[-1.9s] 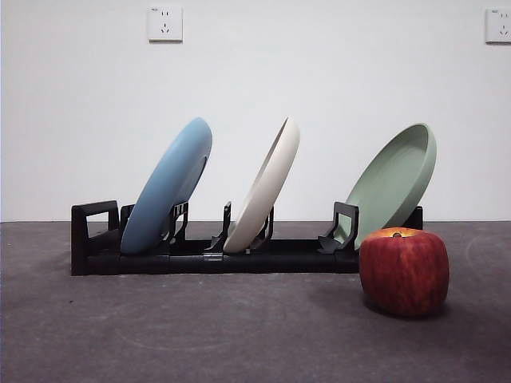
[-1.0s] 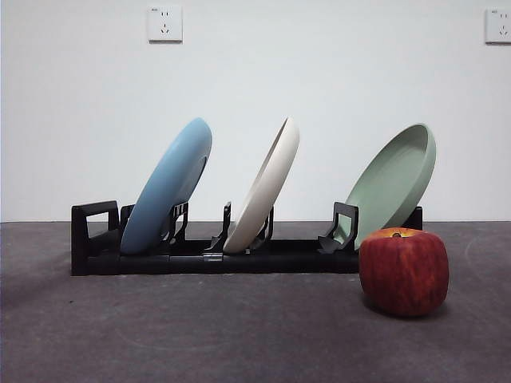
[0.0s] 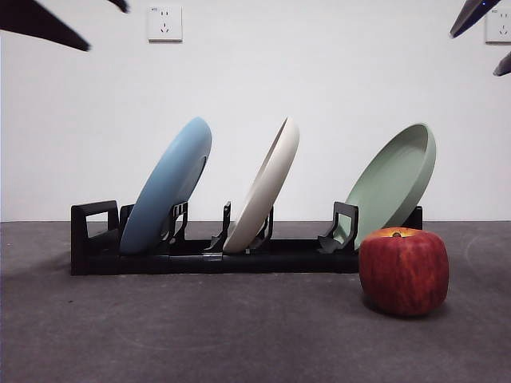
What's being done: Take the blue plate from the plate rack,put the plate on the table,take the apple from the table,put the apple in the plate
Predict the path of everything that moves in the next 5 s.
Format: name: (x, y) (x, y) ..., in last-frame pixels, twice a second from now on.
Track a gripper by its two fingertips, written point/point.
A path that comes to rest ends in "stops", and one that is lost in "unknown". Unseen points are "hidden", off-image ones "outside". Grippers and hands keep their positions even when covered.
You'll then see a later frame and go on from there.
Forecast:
blue plate: (166, 186) (166, 185) (155, 117) (132, 55) (135, 112) (184, 272) (194, 307) stops
red apple: (404, 271) (404, 271) (404, 271) (404, 271) (404, 271) (404, 271) (404, 271) (404, 271) (393, 250) (321, 159) (226, 245)
left gripper: (89, 49)/(128, 11) (165, 145)/(204, 131) (169, 66)/(189, 60) (171, 18)/(180, 16) outside (240, 272)/(262, 298) (252, 315)/(295, 369) outside outside outside outside
right gripper: (451, 37)/(494, 74) (453, 38)/(493, 73) (453, 38)/(494, 74) (456, 42)/(498, 75) (462, 47)/(504, 78) (462, 48)/(506, 80) (430, 65)/(488, 97) (365, 165)/(448, 177) (355, 280)/(438, 270) (281, 179)/(356, 173) (186, 272)/(261, 258)

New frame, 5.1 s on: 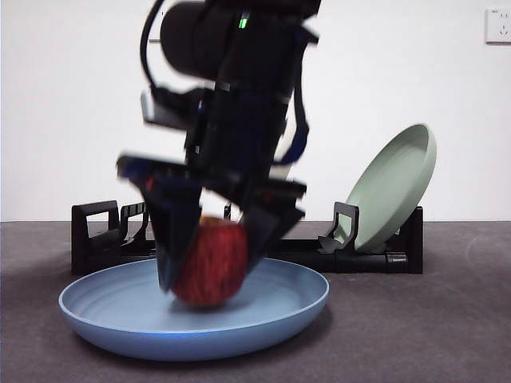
red apple: (207, 263) (199, 267) stops
left gripper: outside outside outside outside (110, 129)/(117, 121) (96, 111)/(102, 104) outside outside outside outside outside
right gripper: (166, 291)/(241, 275) (158, 292)/(256, 278) (256, 26)/(339, 49) outside (426, 129)/(431, 136) (430, 134)/(434, 141) (430, 134)/(435, 142) (430, 134)/(435, 142) (433, 131)/(438, 139) (442, 124)/(447, 131) outside

